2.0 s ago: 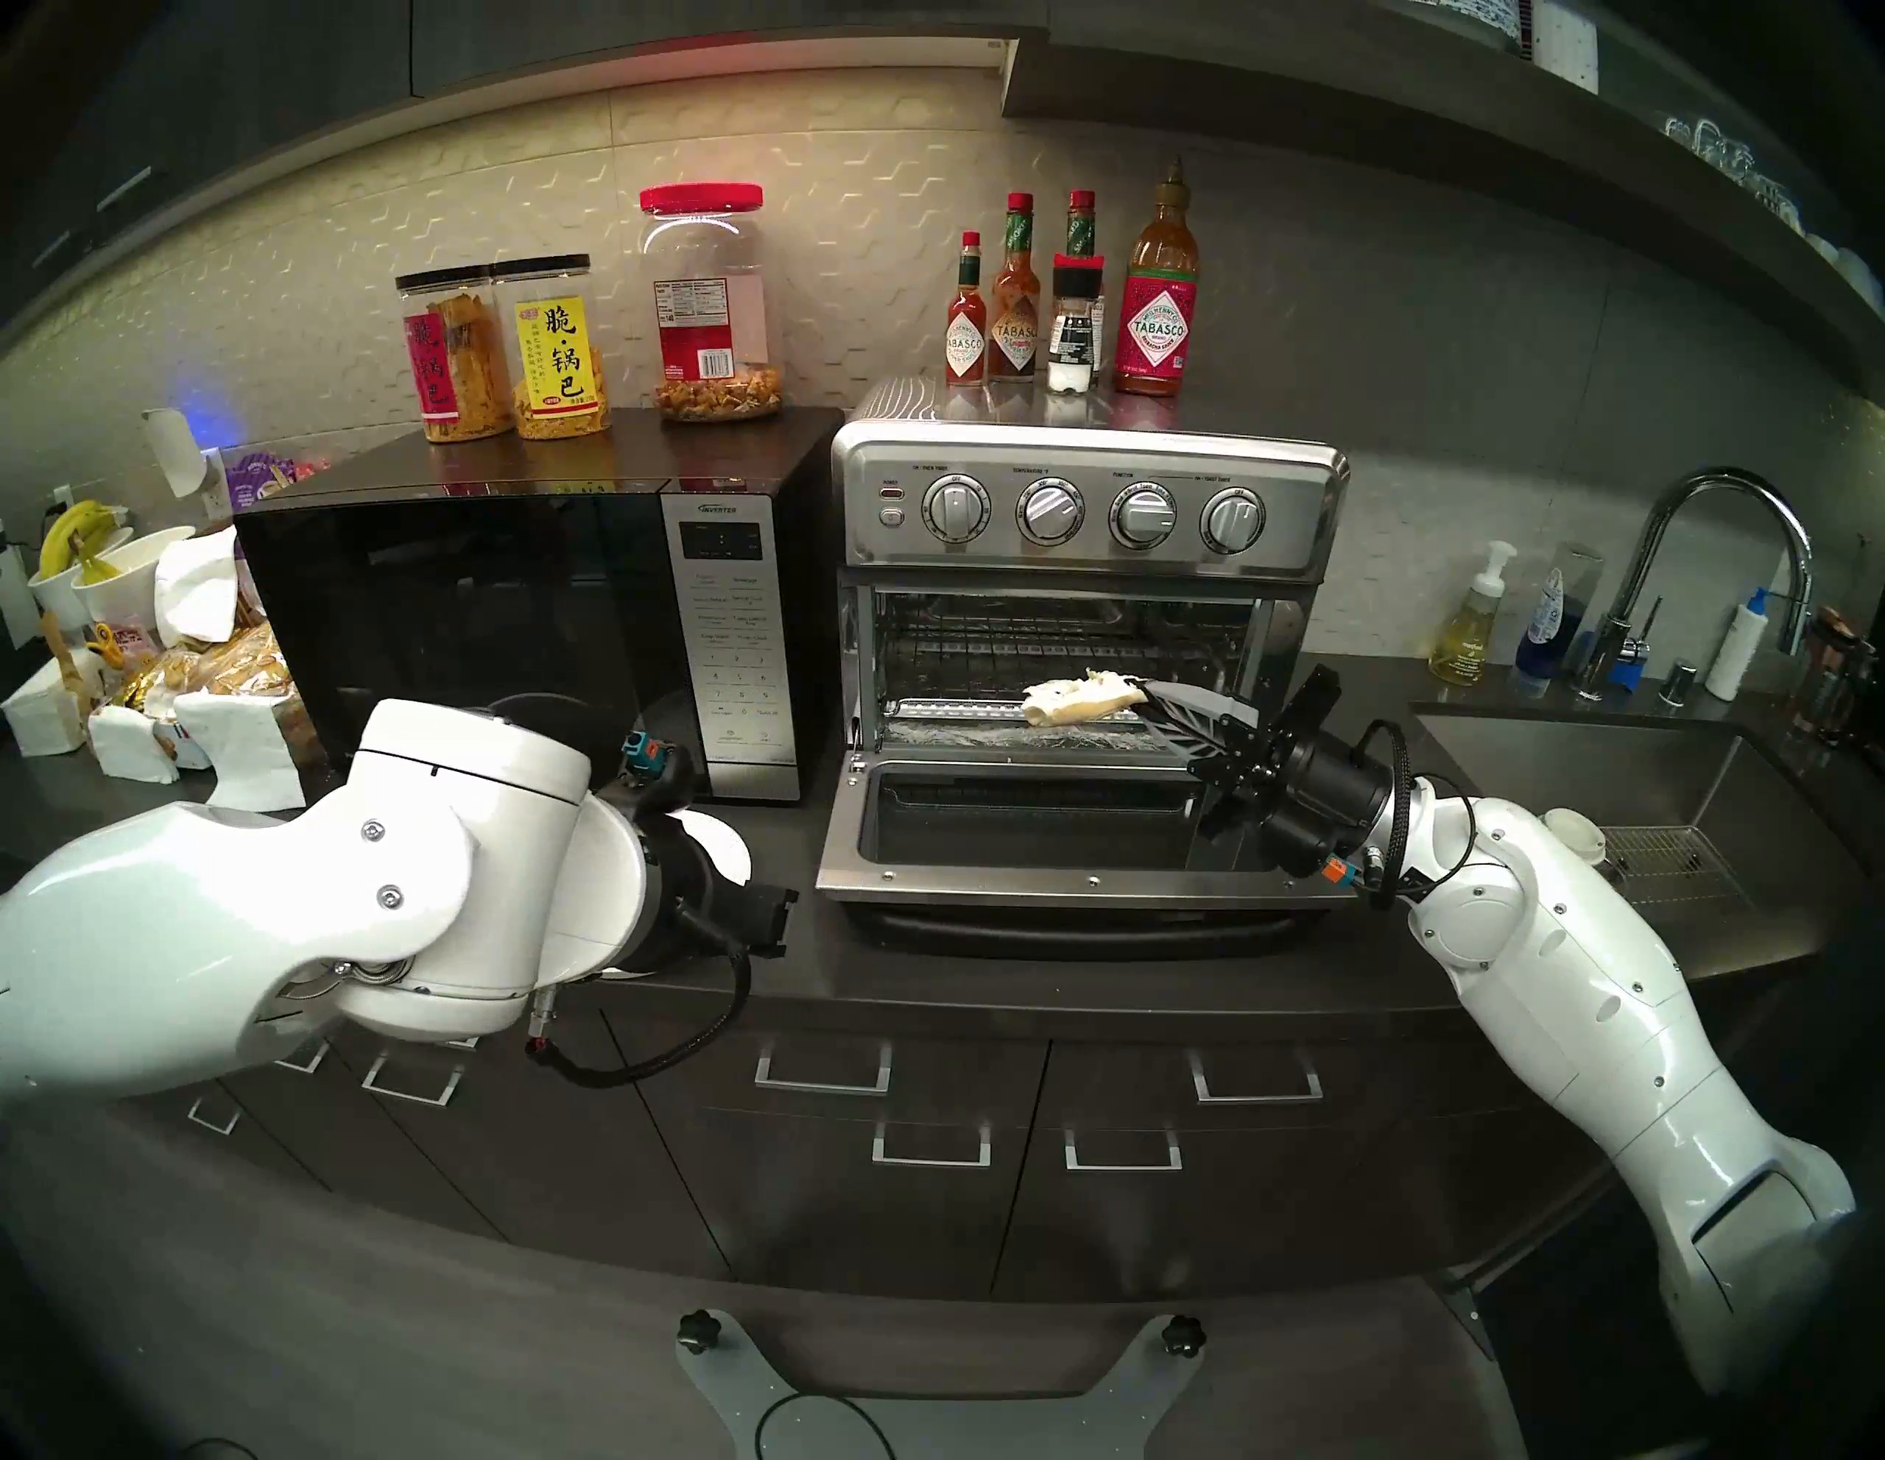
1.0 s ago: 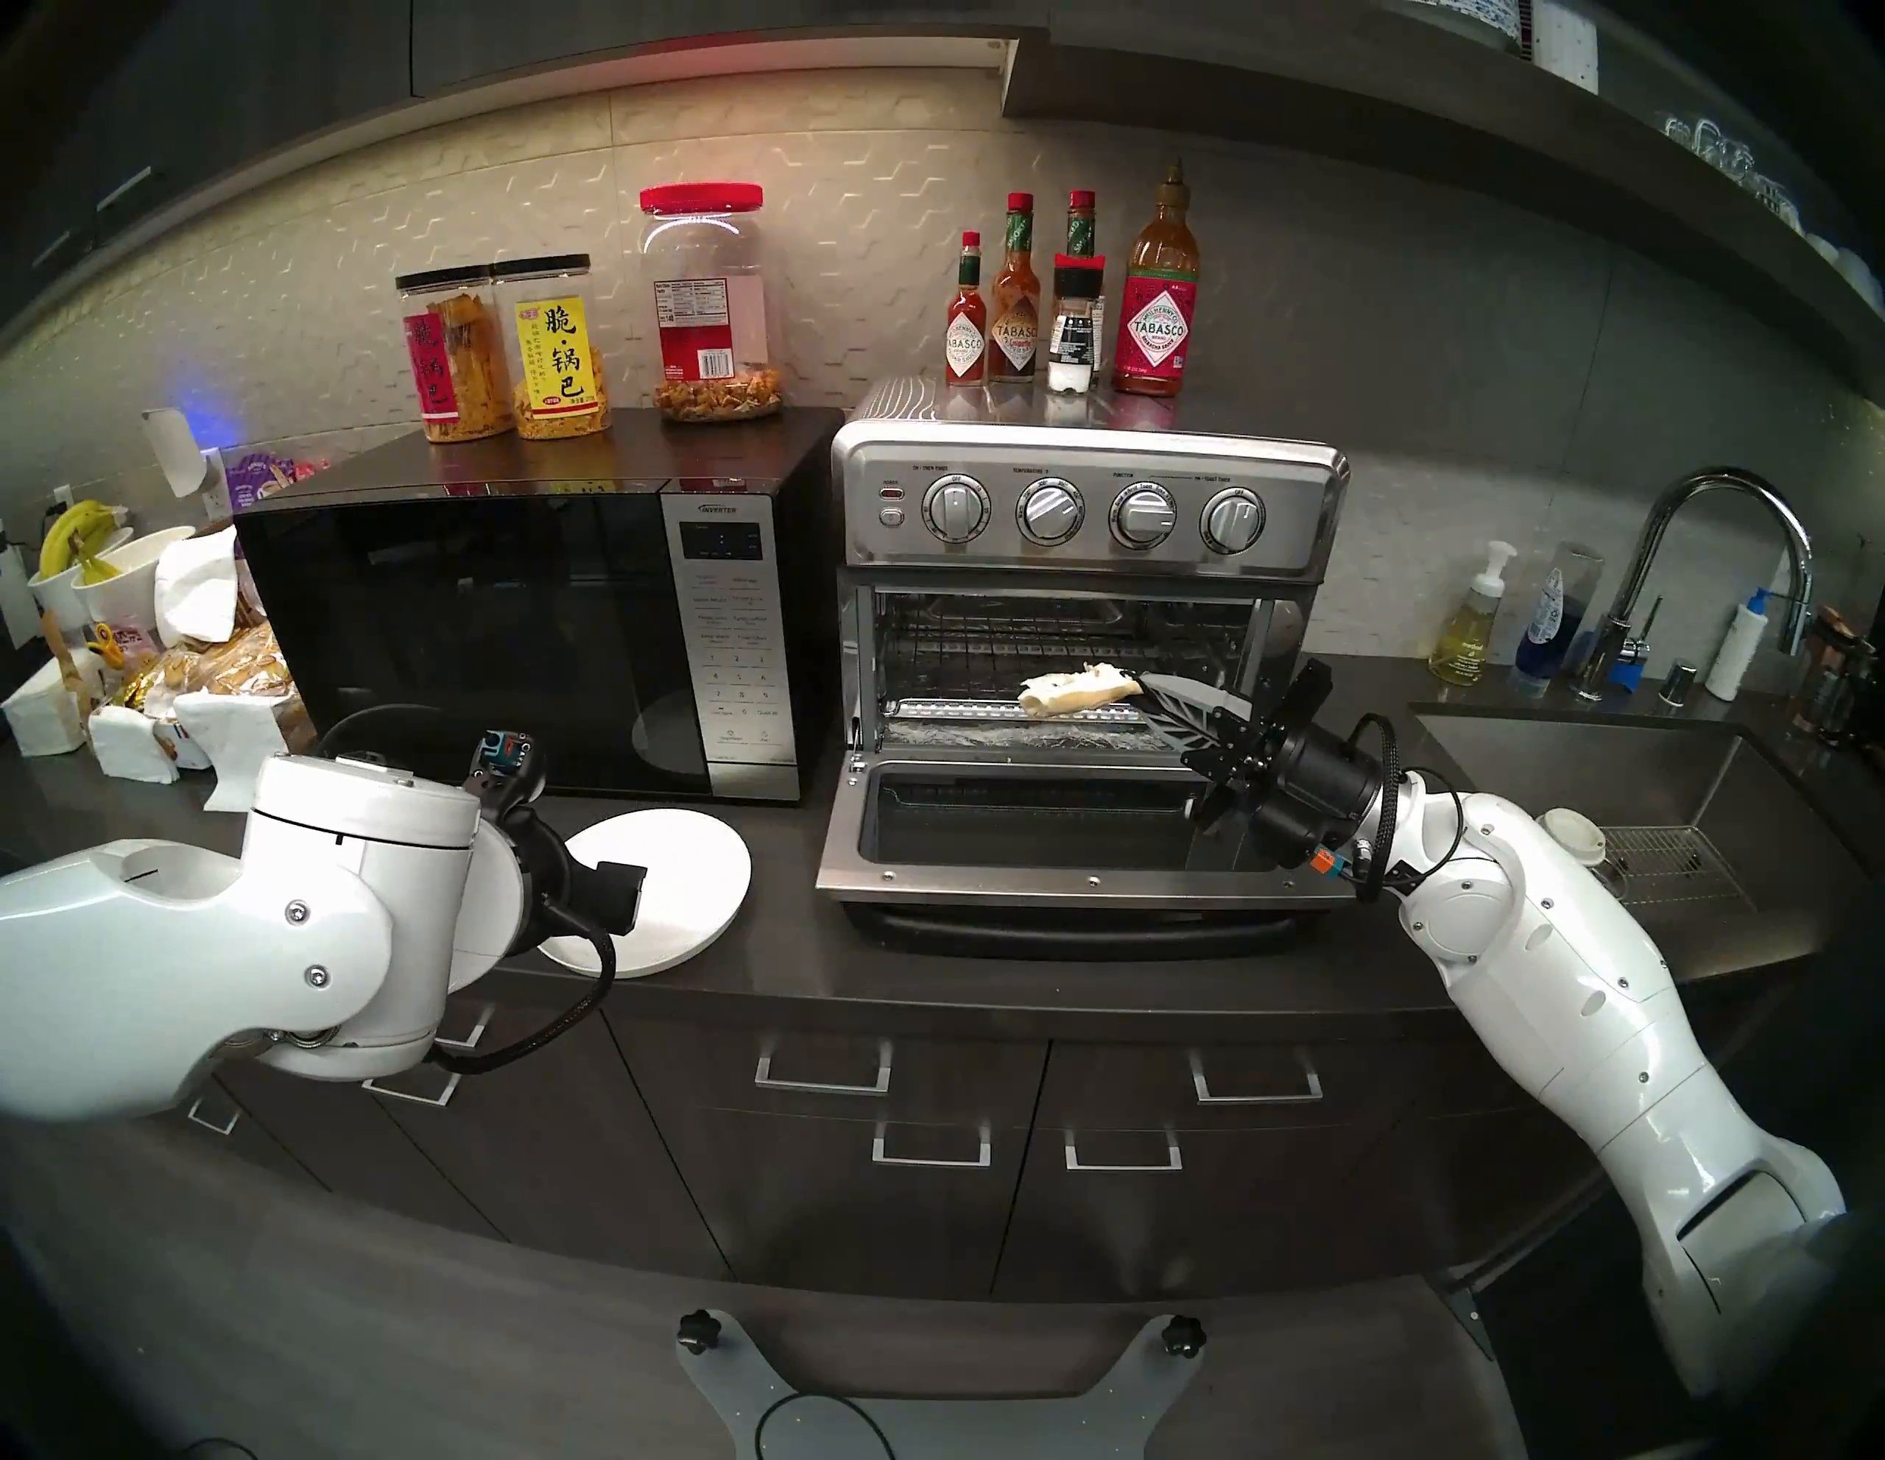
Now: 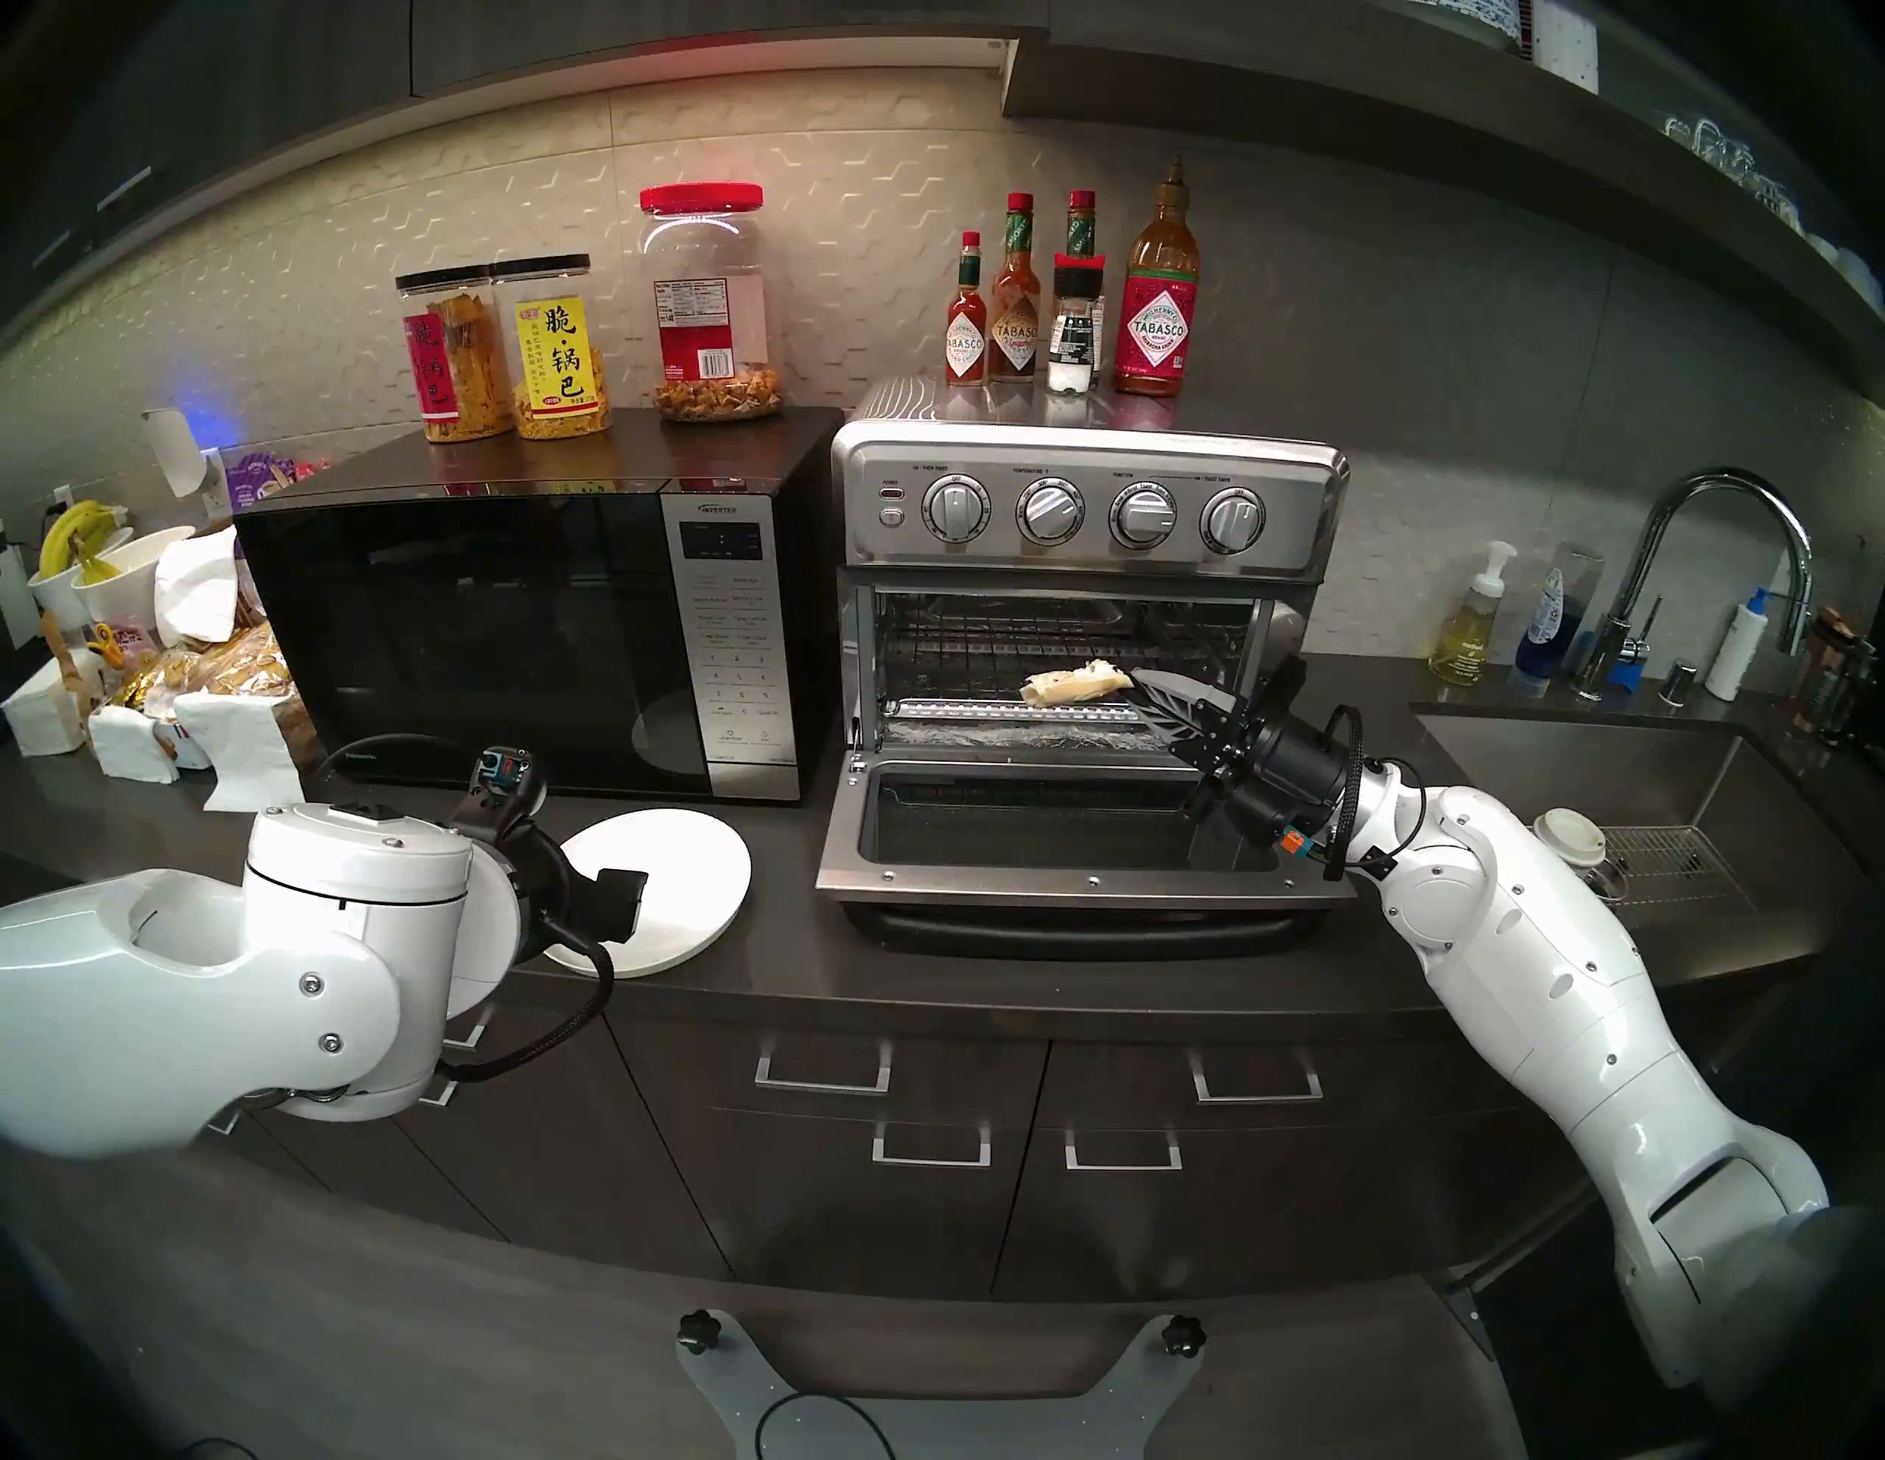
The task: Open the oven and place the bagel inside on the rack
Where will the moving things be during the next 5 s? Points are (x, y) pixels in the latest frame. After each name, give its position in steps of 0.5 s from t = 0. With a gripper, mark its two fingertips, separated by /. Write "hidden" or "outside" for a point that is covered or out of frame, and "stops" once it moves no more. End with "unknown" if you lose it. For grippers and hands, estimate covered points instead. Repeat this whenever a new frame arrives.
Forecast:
bagel half: (1075, 683) (1063, 671) (1051, 677) (1049, 675) (1047, 672) (1025, 668) stops
robot's right gripper: (1124, 672)/(1123, 675) (1112, 661)/(1111, 664) (1095, 661)/(1094, 664) (1088, 672)/(1087, 675) (1085, 670)/(1085, 673) (1057, 661)/(1057, 663) (1057, 614)/(1043, 688) (1084, 618)/(1074, 695) (1103, 633)/(1099, 662) (1096, 669)/(1095, 673) (1057, 698)/(1056, 701)

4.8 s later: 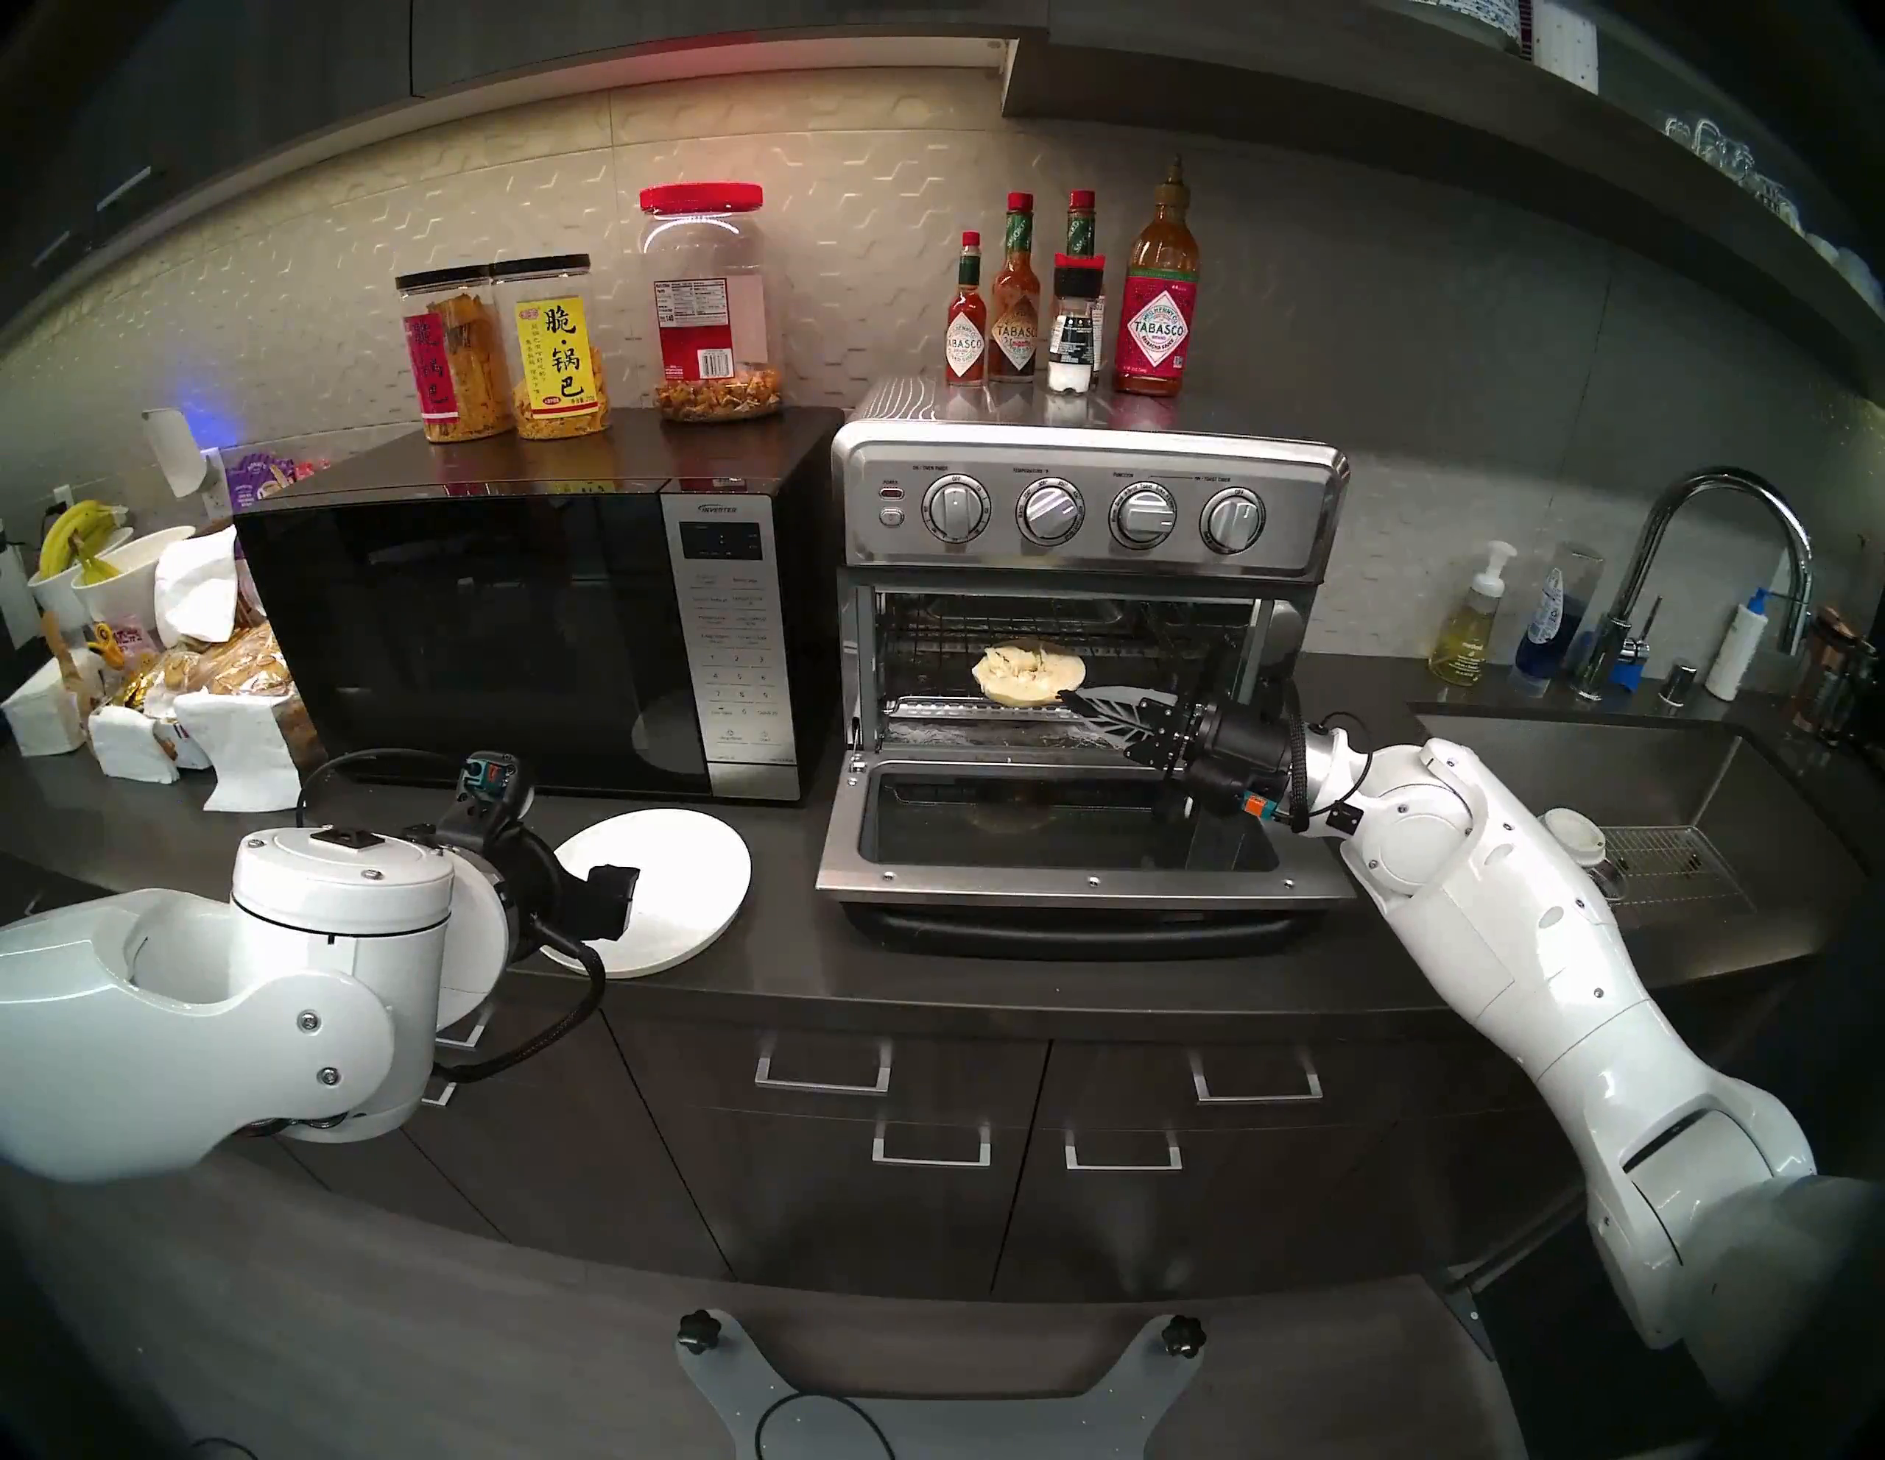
robot's right gripper: (1072, 691)/(1071, 694) (1046, 697)/(1045, 700) (1033, 706)/(1032, 709) (1027, 715)/(1027, 718) (1019, 697)/(1019, 700) (1020, 678)/(1020, 681) (1021, 646)/(1021, 649) (1074, 644)/(1073, 647) (1104, 606)/(1103, 610) (1134, 590)/(1132, 593) (1165, 605)/(1162, 608)

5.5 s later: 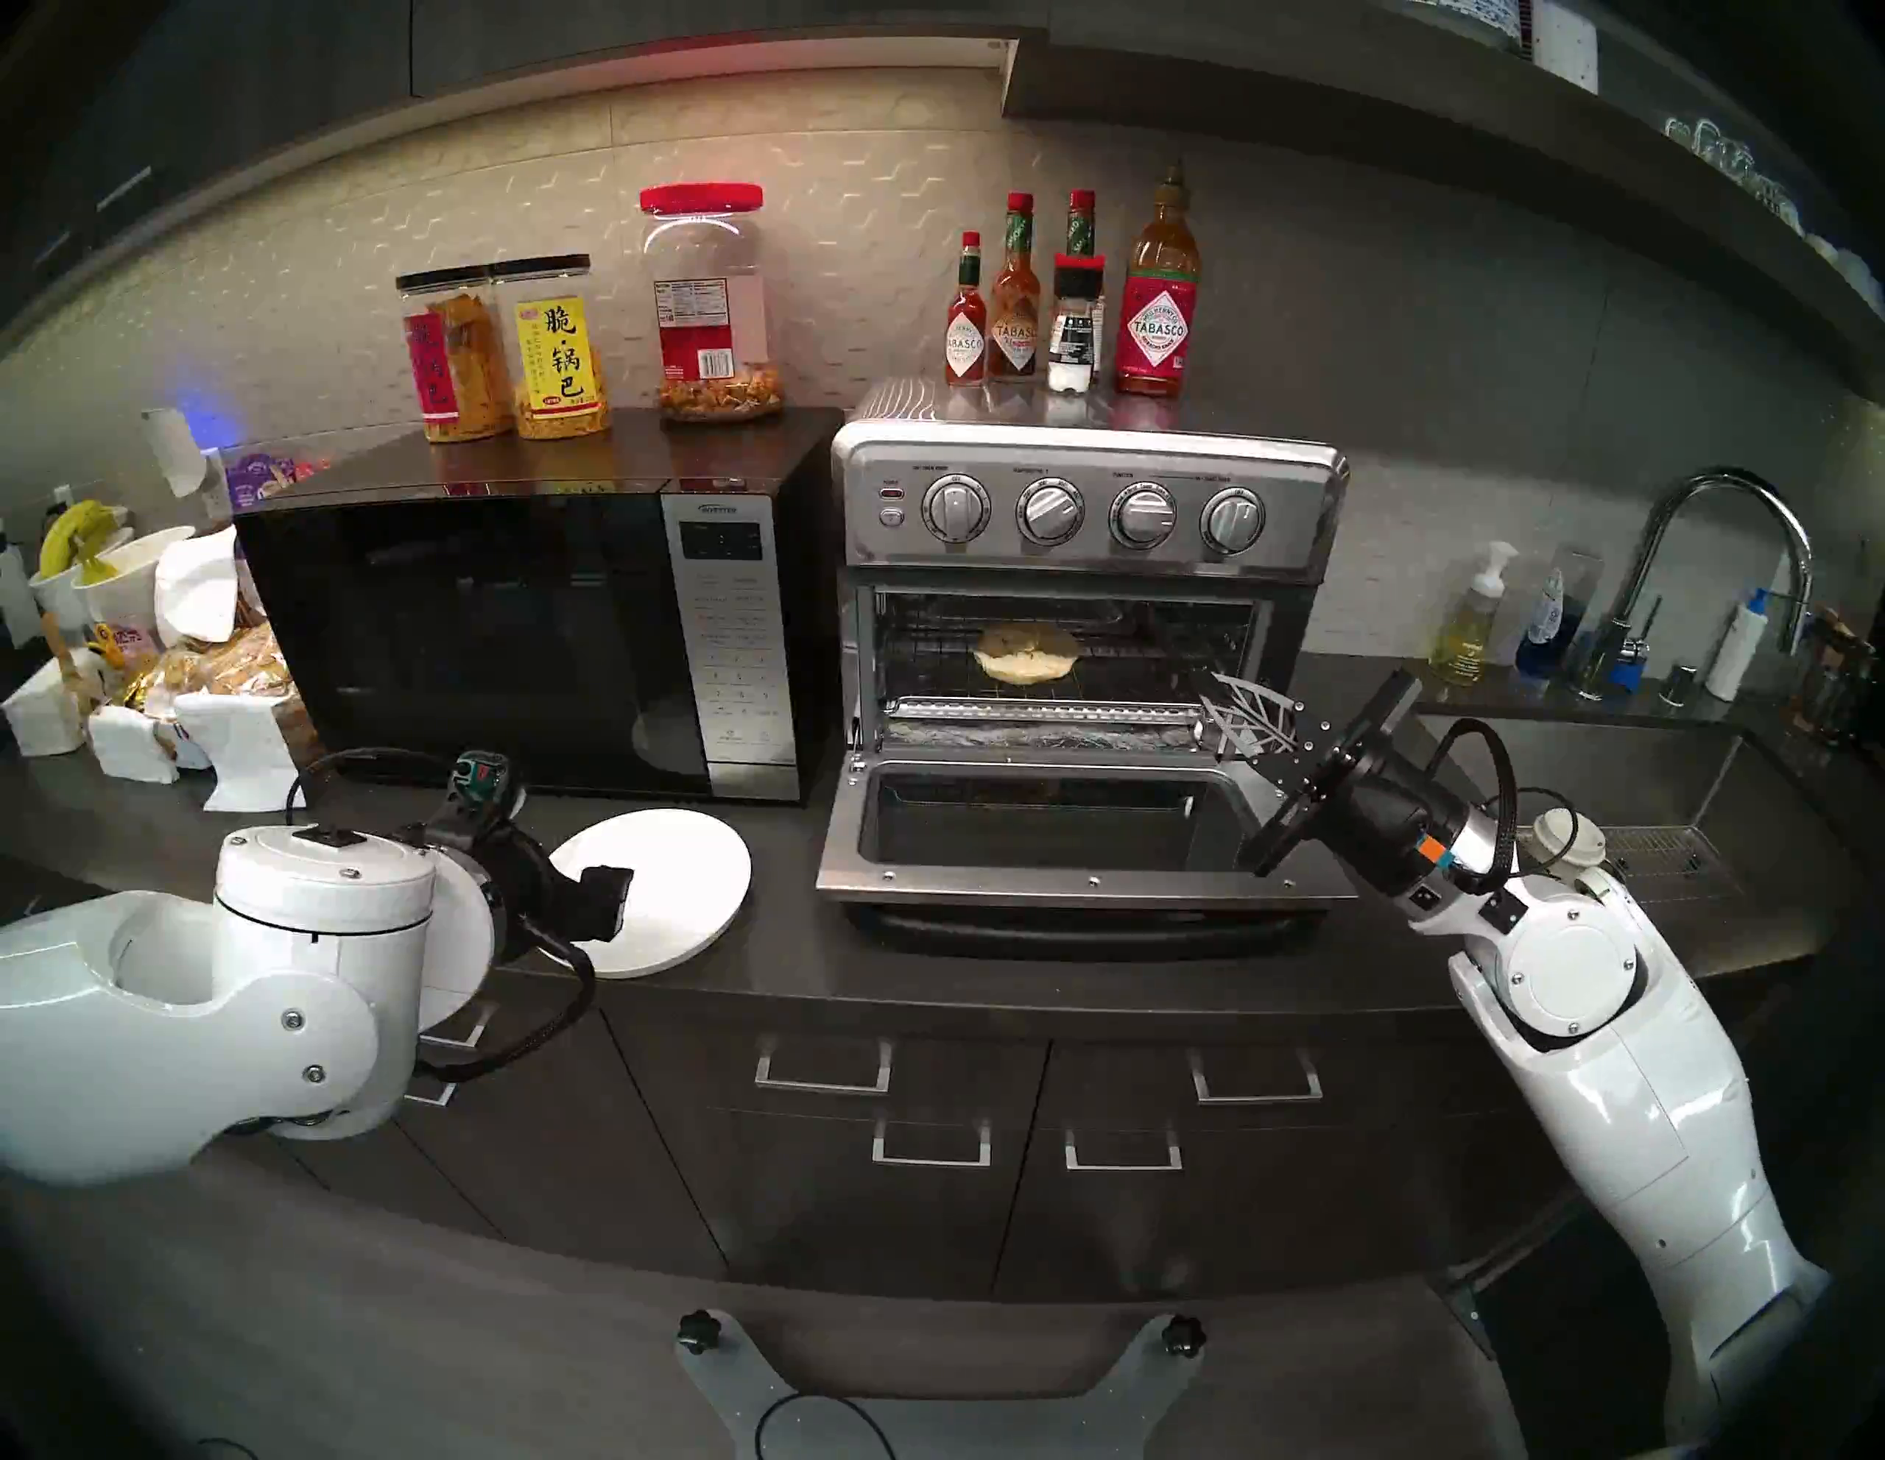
robot's right gripper: (1199, 674)/(1196, 678) (1232, 726)/(1229, 729) (1257, 822)/(1254, 825) (1280, 919)/(1276, 923) (1265, 990)/(1262, 994) (1254, 993)/(1226, 1033) (1229, 1009)/(1205, 1045) (1201, 984)/(1172, 1037) (1184, 970)/(1165, 1006) (1179, 949)/(1152, 1014) (1158, 956)/(1142, 1017)

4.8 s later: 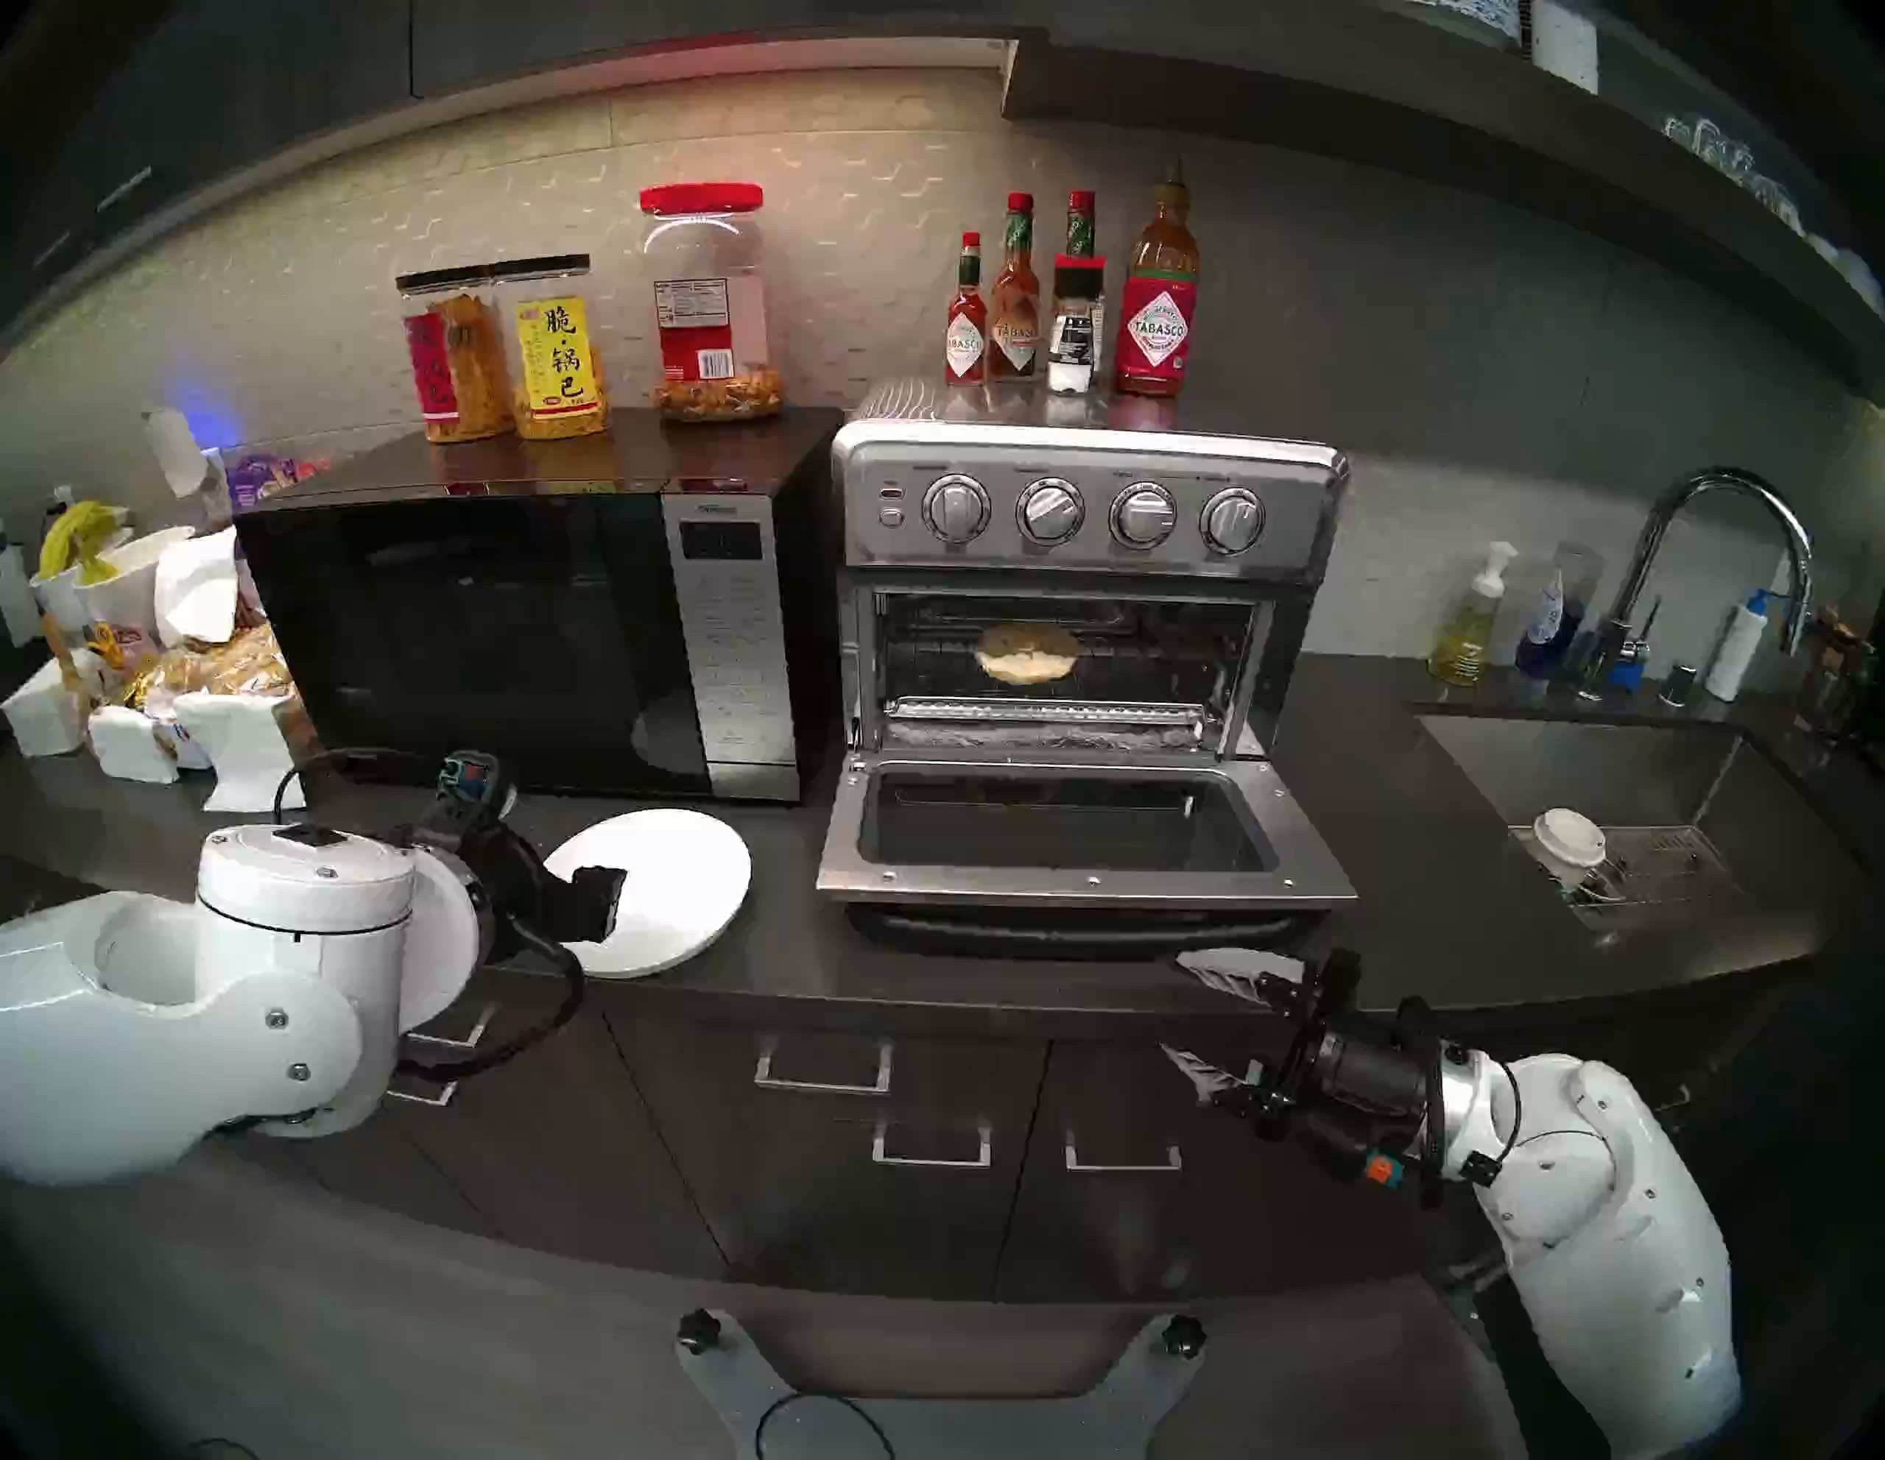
robot's right gripper: (1163, 967)/(1152, 1004) (1139, 954)/(1130, 1002) (1129, 926)/(1123, 988) (1139, 917)/(1135, 954) (1148, 927)/(1144, 985) (1134, 919)/(1129, 998) (1126, 951)/(1124, 973) (1124, 945)/(1123, 956) (1095, 932)/(1094, 935) (1075, 904)/(1074, 907) (1065, 897)/(1065, 900)

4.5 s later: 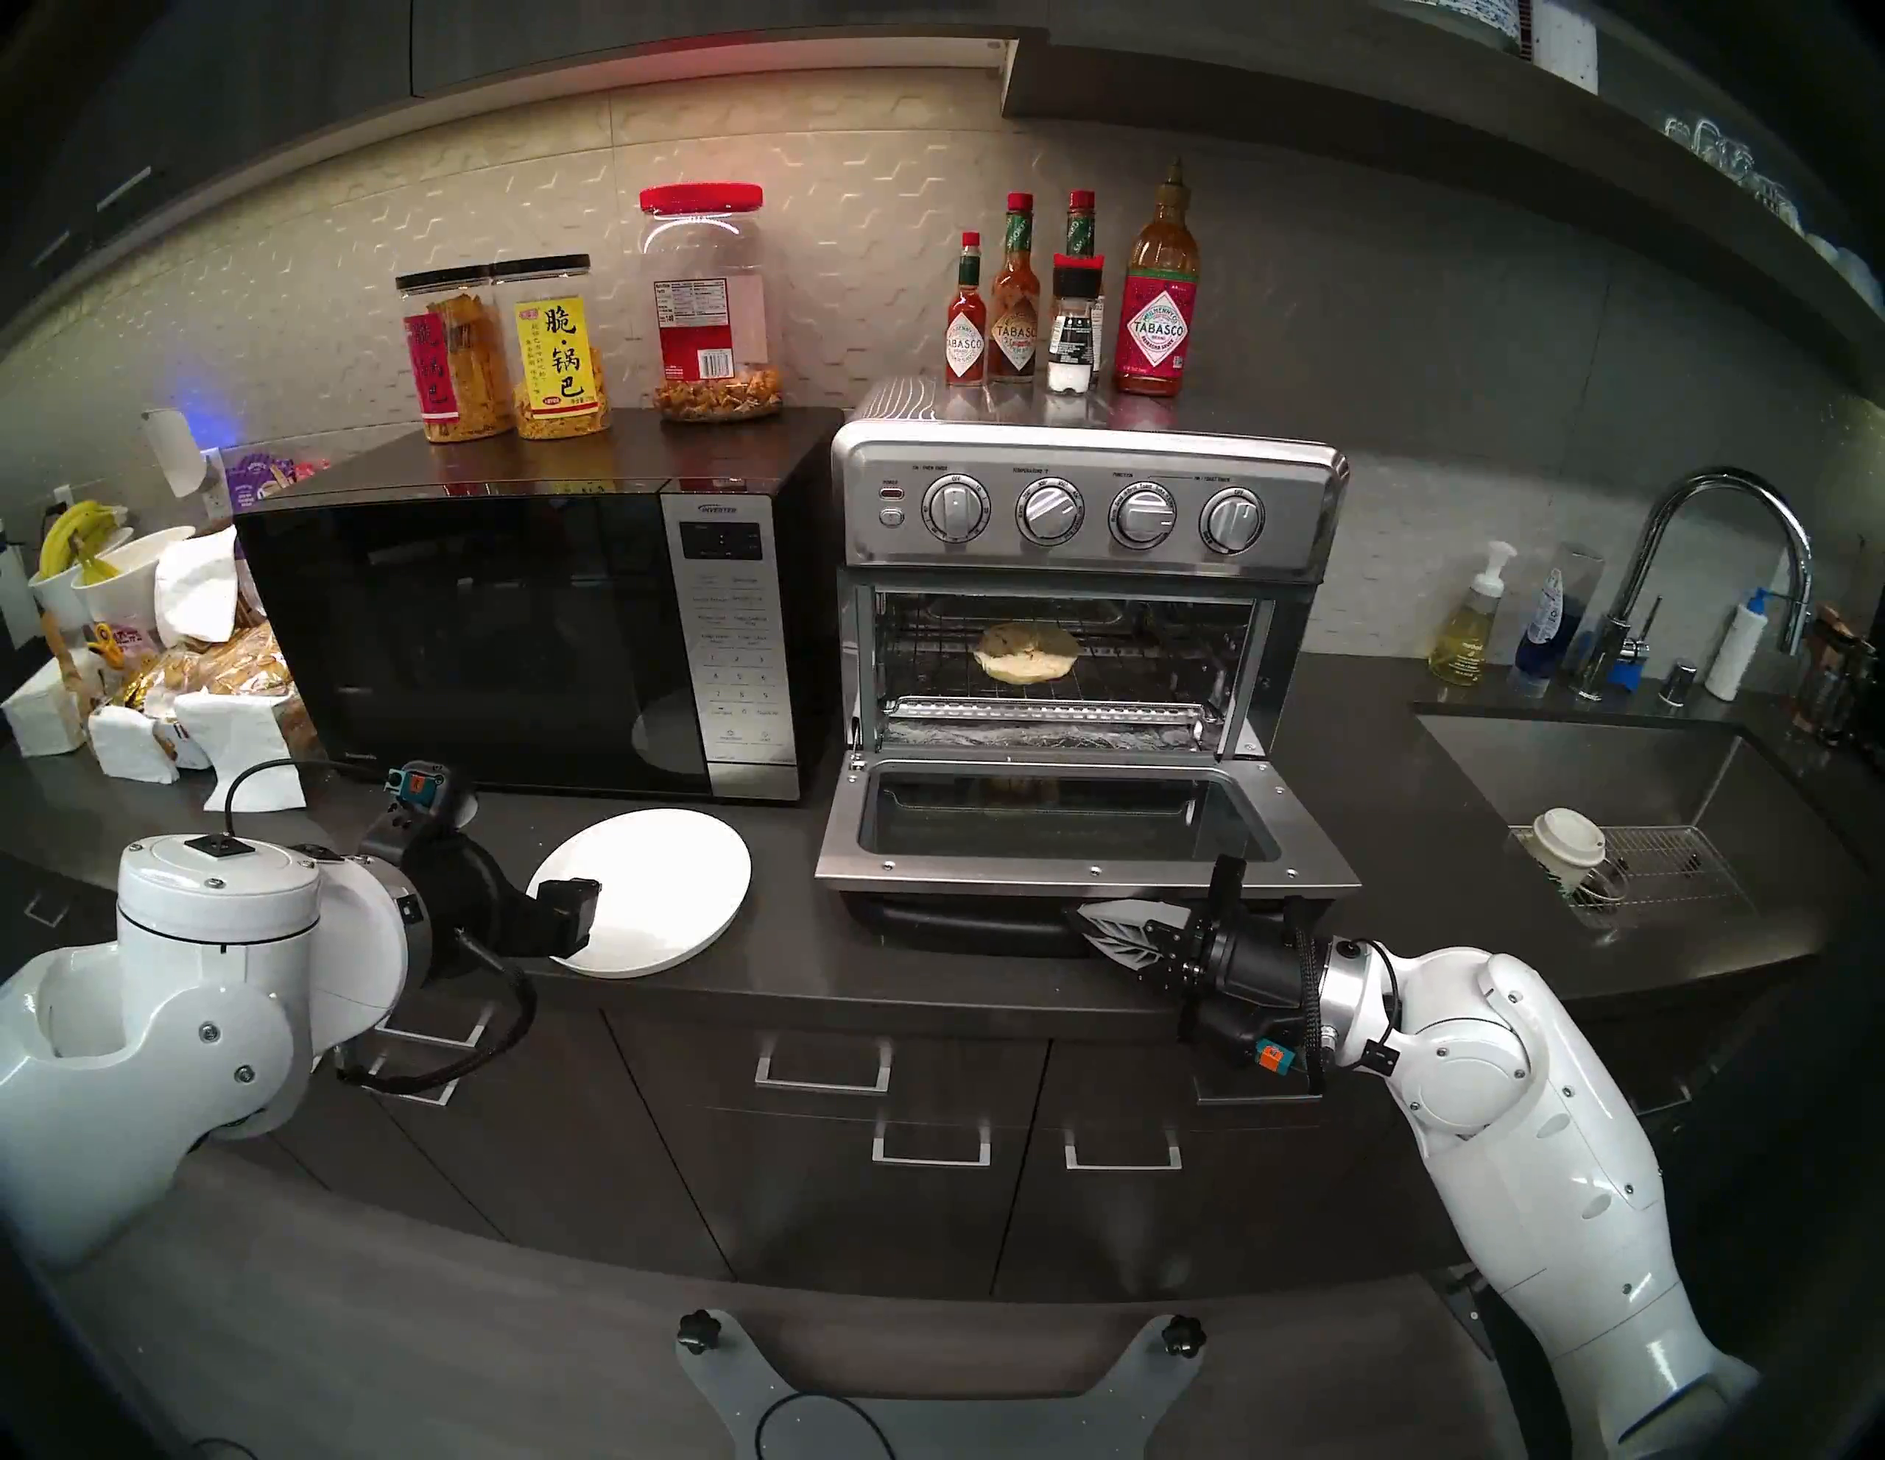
glass toaster oven door: (1075, 830) (1075, 821) (1075, 813) (1075, 800) (1075, 769) (1073, 722) (1068, 689) stops
robot's right gripper: (1075, 904)/(1074, 907) (1065, 897)/(1065, 900) (1065, 882)/(1065, 885) (1066, 854)/(1066, 857) (1078, 788)/(1078, 792) (1093, 678)/(1092, 681) (1097, 573)/(1096, 577) (1102, 529)/(1101, 533) (1177, 544)/(1175, 548) (1255, 579)/(1251, 582) (1280, 637)/(1277, 640)

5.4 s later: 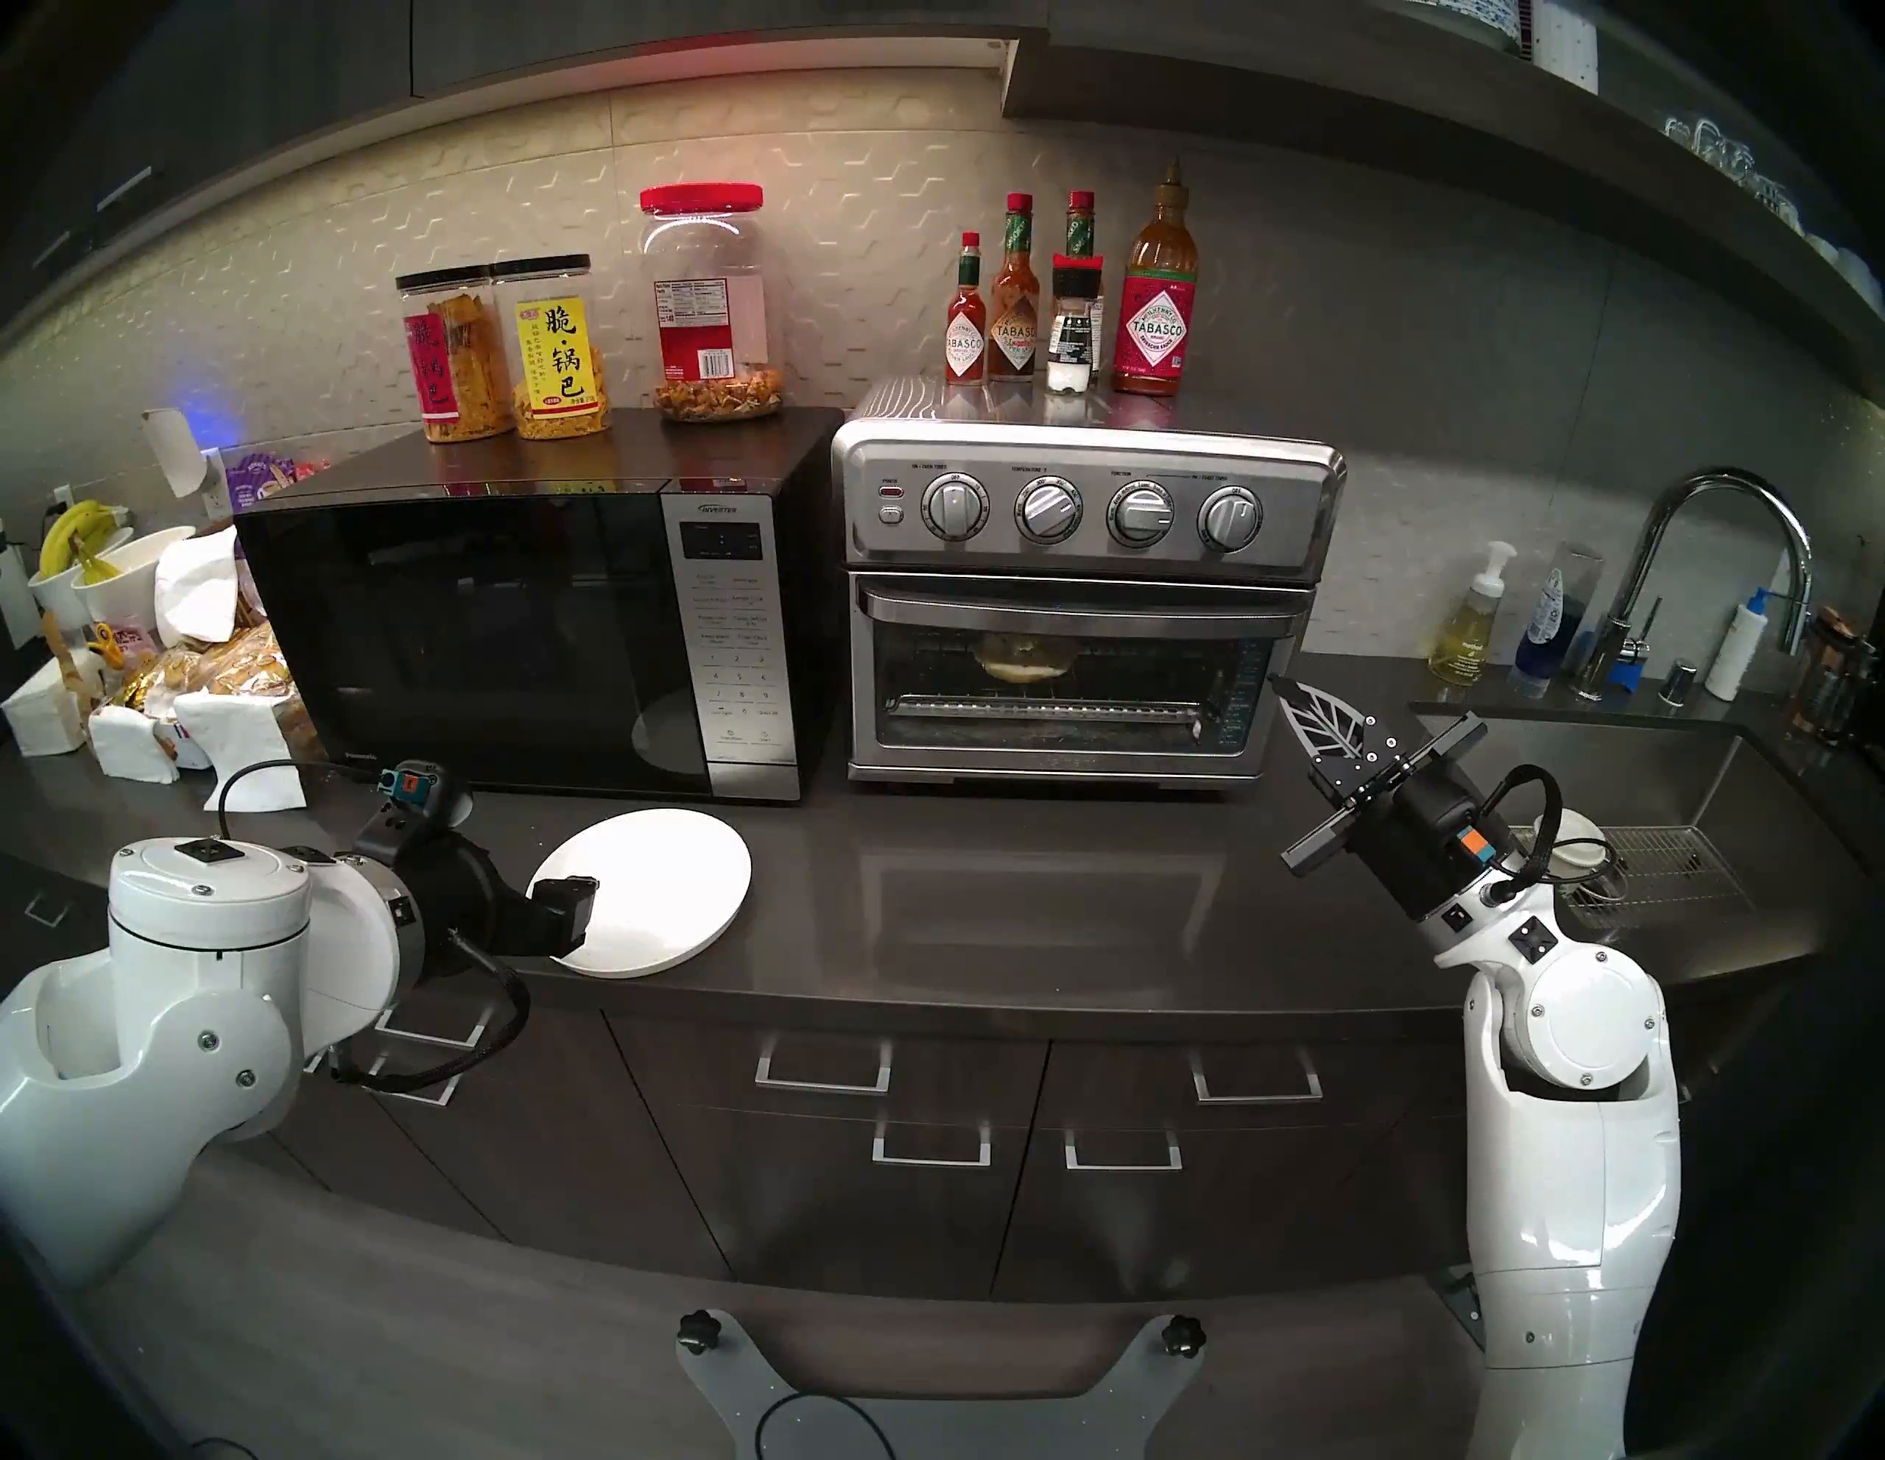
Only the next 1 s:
robot's right gripper: (1281, 684)/(1278, 687) (1293, 706)/(1290, 709) (1337, 679)/(1260, 733)

